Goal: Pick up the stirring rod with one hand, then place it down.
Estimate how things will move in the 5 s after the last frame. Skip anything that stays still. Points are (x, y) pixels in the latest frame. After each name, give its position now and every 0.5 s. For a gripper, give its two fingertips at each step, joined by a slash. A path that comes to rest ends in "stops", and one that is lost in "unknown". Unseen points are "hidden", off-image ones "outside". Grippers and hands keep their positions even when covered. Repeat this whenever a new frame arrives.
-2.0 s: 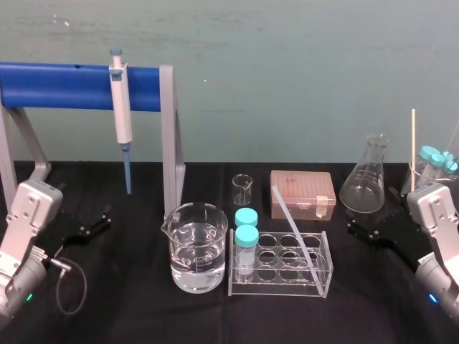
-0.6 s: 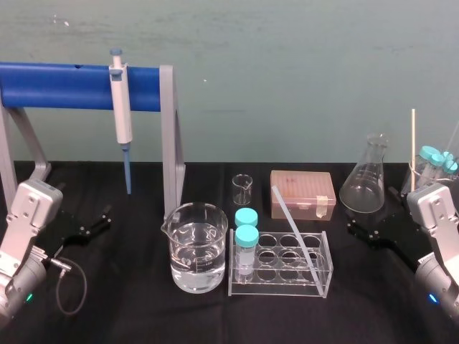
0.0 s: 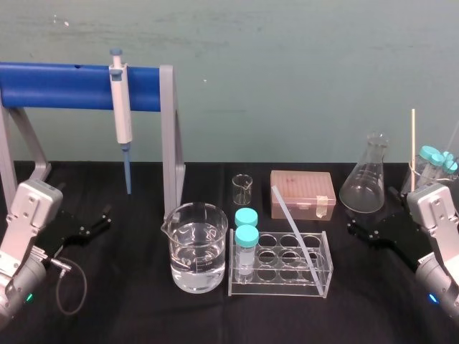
translucent white stirring rod: (298, 240) (298, 240) (298, 240) (298, 240) (298, 240) (298, 240) (298, 240) (299, 238) (299, 228) (305, 210) (317, 180)
robot's right gripper: (347, 211)/(386, 191) (341, 213)/(378, 191) (308, 228)/(338, 202) (280, 230)/(307, 206) (271, 226)/(298, 202) (269, 227)/(295, 203) (272, 223)/(291, 206) (280, 217)/(287, 212) (284, 216)/(286, 214) (292, 191)/(295, 189) (306, 171)/(309, 169)

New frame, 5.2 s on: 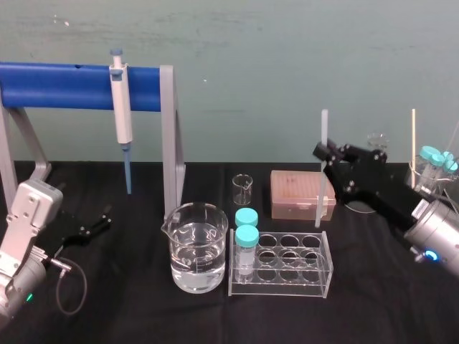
translucent white stirring rod: (322, 168) (328, 152) (328, 153) (328, 154) (328, 155) (328, 156) (327, 157) (326, 159) (324, 171) (320, 196) (315, 208)
robot's right gripper: (317, 144)/(320, 141) (322, 128)/(325, 125) (322, 129)/(325, 126) (322, 130)/(325, 128) (322, 131)/(325, 128) (321, 132)/(323, 129) (319, 134)/(322, 131) (319, 135)/(321, 133) (315, 146)/(318, 143) (315, 176)/(317, 173) (307, 187)/(309, 184)

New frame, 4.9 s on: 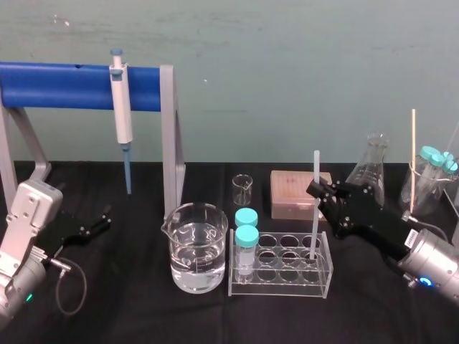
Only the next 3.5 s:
translucent white stirring rod: (316, 205) (312, 220) (310, 230) (309, 232) (304, 236) (301, 239) stops
robot's right gripper: (309, 184)/(311, 181) (305, 198)/(307, 196) (302, 209)/(304, 207) (301, 210)/(303, 208) (294, 213)/(305, 202) (289, 214)/(312, 192) (344, 196)/(381, 183) (342, 214)/(378, 202)

